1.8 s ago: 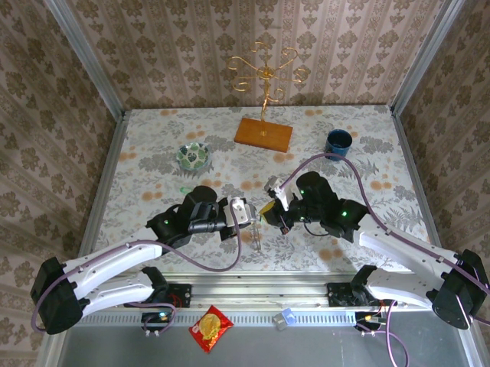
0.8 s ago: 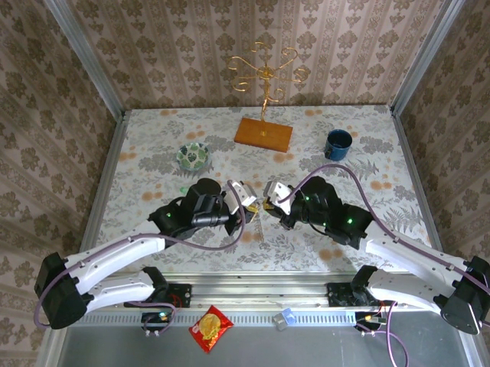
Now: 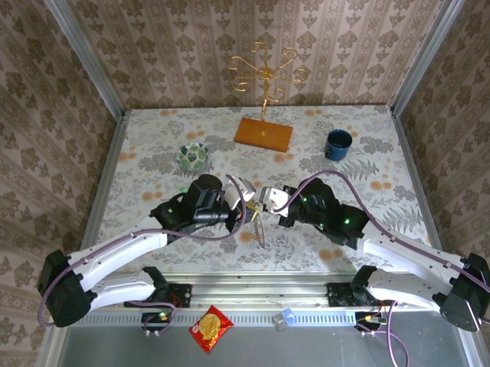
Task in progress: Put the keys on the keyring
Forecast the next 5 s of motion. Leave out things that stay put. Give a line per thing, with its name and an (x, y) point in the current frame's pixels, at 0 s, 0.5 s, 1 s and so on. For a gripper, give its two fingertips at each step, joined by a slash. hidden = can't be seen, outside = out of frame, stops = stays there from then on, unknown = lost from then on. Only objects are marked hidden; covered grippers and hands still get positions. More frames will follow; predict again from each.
key with green tag: (262, 207) (261, 209) (260, 209) hidden hidden hidden hidden hidden (261, 219) (262, 224) (262, 226)
robot's right gripper: (263, 201)/(263, 201) (261, 204)/(261, 203) (260, 206)/(260, 206) (262, 206)/(262, 206) (262, 205)/(262, 205) (261, 206)/(261, 206) (261, 211)/(261, 210) (264, 218)/(268, 205) (268, 217)/(270, 209) (265, 219)/(267, 212) (262, 220)/(263, 216)

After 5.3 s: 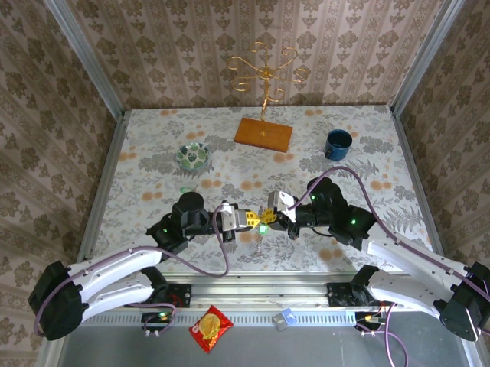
robot's right gripper: (262, 219)/(262, 219) (263, 218)/(263, 218) (264, 221)/(265, 210) (266, 226)/(269, 215) (263, 223)/(265, 215) (265, 215)/(265, 214) (266, 221)/(269, 212) (268, 220)/(270, 213) (267, 218)/(267, 218) (268, 218)/(268, 218) (269, 224)/(271, 211)

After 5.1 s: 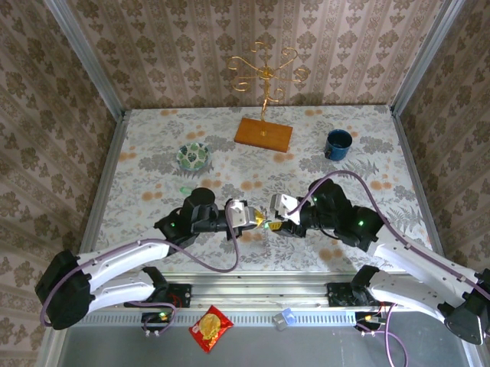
robot's right gripper: (269, 224)/(272, 211) (269, 224)/(271, 214) (269, 221)/(270, 218) (265, 224)/(265, 222) (270, 221)/(272, 214) (265, 218)/(266, 215) (267, 219)/(267, 219) (266, 220)/(266, 219) (265, 221)/(265, 221) (269, 222)/(270, 213) (265, 222)/(266, 215)

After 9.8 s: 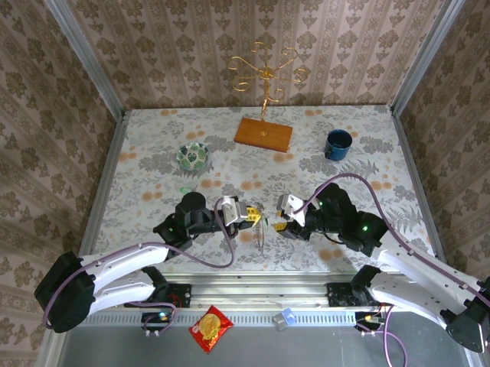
robot's right gripper: (274, 225)/(277, 215) (267, 226)/(269, 215) (266, 223)/(269, 213) (267, 215)/(267, 214) (267, 219)/(269, 212) (273, 217)/(276, 208) (268, 220)/(270, 212) (265, 223)/(266, 216) (265, 222)/(265, 222) stops

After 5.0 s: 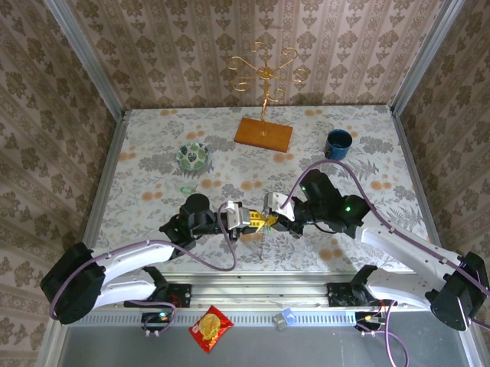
robot's right gripper: (267, 222)/(267, 222) (267, 222)/(267, 222) (267, 224)/(267, 216) (267, 226)/(270, 216) (267, 223)/(268, 219) (264, 222)/(264, 222) (270, 221)/(272, 213) (265, 221)/(267, 213) (263, 220)/(265, 214) (264, 217)/(264, 217) (263, 219)/(263, 219)

